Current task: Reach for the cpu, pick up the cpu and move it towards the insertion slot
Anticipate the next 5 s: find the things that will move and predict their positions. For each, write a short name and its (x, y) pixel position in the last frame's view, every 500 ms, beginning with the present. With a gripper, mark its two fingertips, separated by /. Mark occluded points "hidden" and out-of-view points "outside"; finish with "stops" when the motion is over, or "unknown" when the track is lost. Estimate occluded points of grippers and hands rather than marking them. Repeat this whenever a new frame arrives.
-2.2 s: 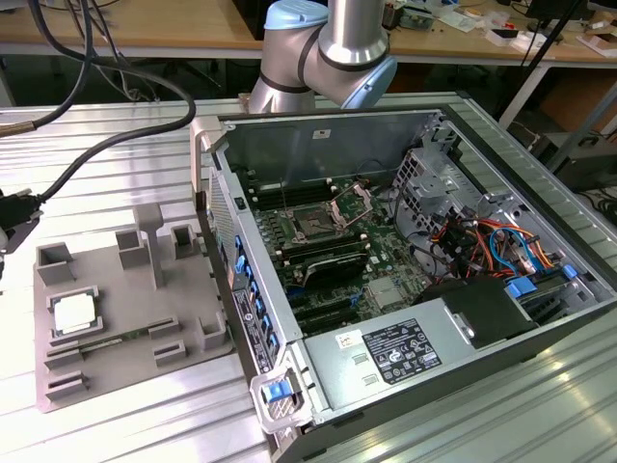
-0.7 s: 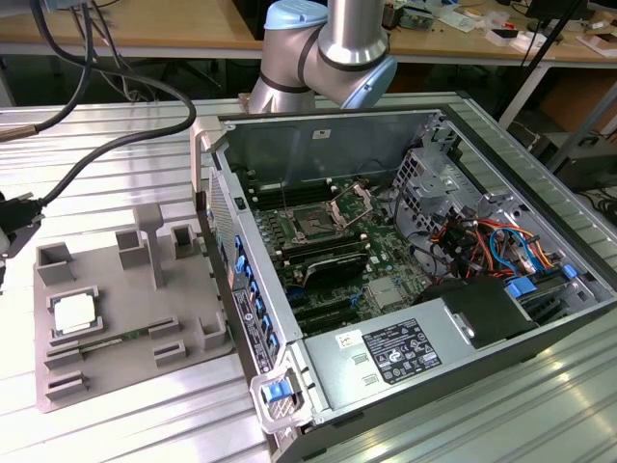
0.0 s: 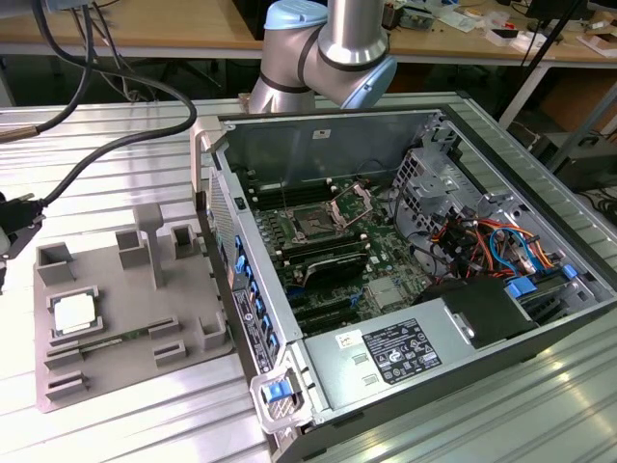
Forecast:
gripper: outside outside (2, 278)/(1, 278) (7, 278)/(6, 278) (12, 278)/(12, 278) (13, 278)/(13, 278) (14, 278)/(14, 278) (16, 278)/(15, 278) (17, 280)/(16, 281) stops

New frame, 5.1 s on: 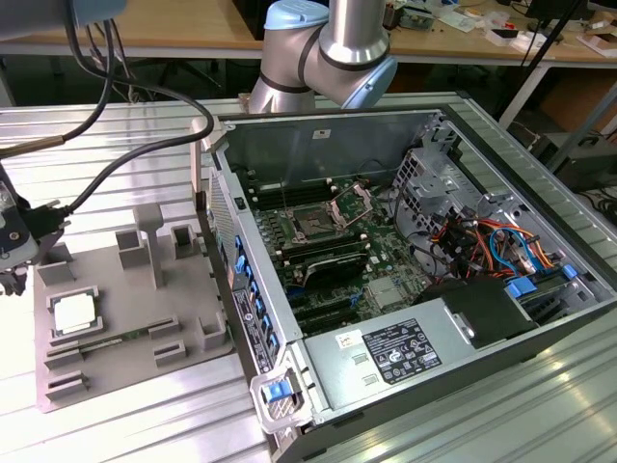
gripper: (19, 284)/(19, 284) (21, 284)/(21, 285) (24, 285)/(23, 285) (25, 285)/(25, 286) (26, 286)/(26, 286) (27, 286)/(27, 286) (28, 286)/(28, 286) (30, 287)/(29, 287) stops

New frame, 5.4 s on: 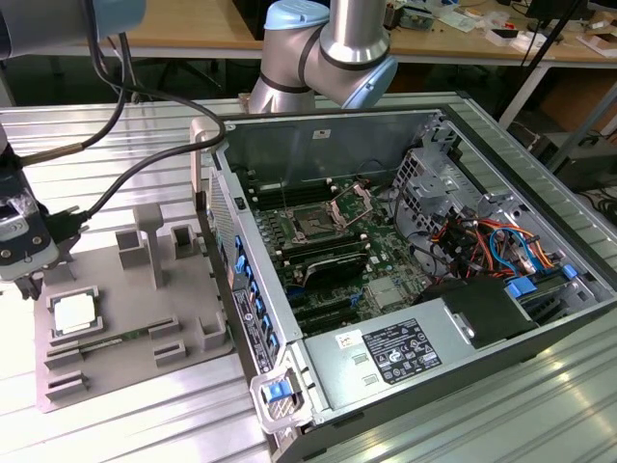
gripper: (35, 288)/(34, 288) (36, 288)/(35, 288) (37, 289)/(36, 289) (38, 289)/(38, 289) (40, 289)/(39, 289) (41, 289)/(40, 289) (42, 290)/(42, 290) (44, 290)/(44, 290) stops

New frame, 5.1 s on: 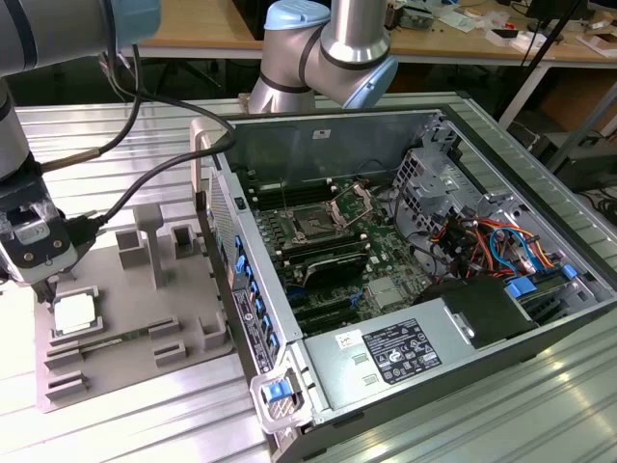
gripper: (49, 291)/(48, 291) (50, 292)/(49, 292) (51, 292)/(51, 293) (53, 293)/(52, 293) (54, 293)/(53, 294) (55, 294)/(55, 294) (56, 294)/(56, 294) stops

